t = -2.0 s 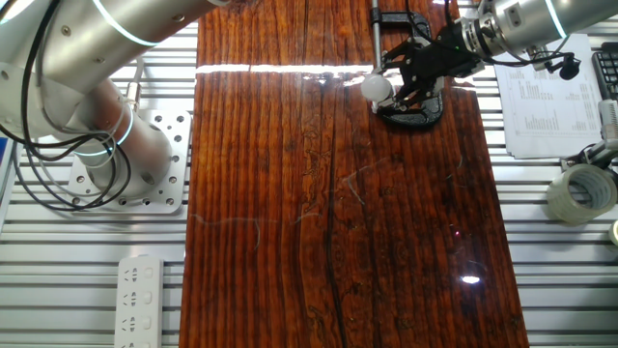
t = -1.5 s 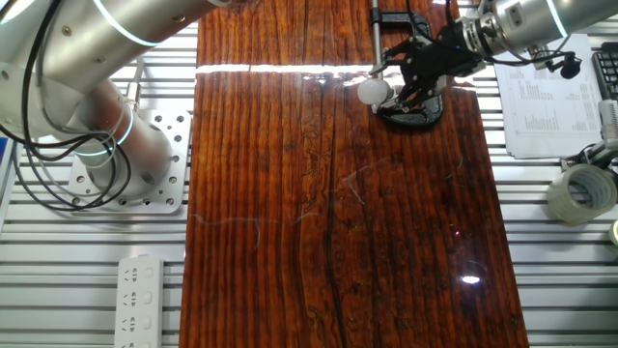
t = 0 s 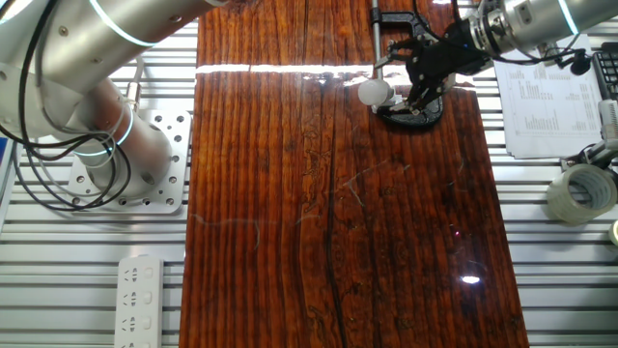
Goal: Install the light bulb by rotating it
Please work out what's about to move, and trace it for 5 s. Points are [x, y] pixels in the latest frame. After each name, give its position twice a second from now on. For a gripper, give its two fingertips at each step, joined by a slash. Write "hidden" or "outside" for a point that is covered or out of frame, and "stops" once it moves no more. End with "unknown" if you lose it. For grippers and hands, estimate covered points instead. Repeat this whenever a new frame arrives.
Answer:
gripper: [377, 69]/[390, 105] [374, 58]/[390, 96] [371, 56]/[389, 94] [361, 55]/[380, 92] [357, 56]/[377, 93] [357, 63]/[377, 100] [357, 68]/[375, 105] [357, 70]/[374, 106] [368, 75]/[379, 103] stops

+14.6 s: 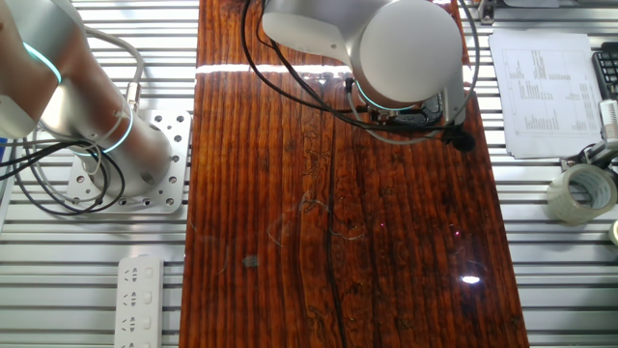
gripper: [375, 78]/[377, 108] [375, 78]/[377, 108] [375, 78]/[377, 108] [375, 81]/[376, 104] [375, 81]/[377, 103] [376, 78]/[377, 100] [380, 76]/[382, 98] [382, 72]/[386, 95] stops

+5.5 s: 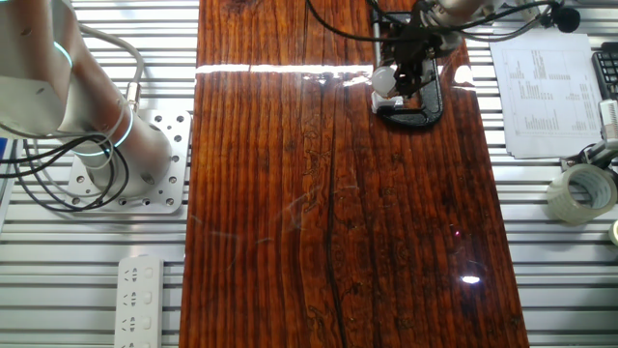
white light bulb: [385, 82] [385, 82] [386, 81] [389, 78] [393, 78] [396, 76] [396, 77] stops
gripper: [383, 72]/[391, 93] [382, 73]/[390, 93] [380, 74]/[391, 93] [386, 67]/[399, 84] [388, 69]/[400, 87] [392, 67]/[404, 85] [393, 67]/[404, 85] [391, 69]/[403, 87] stops

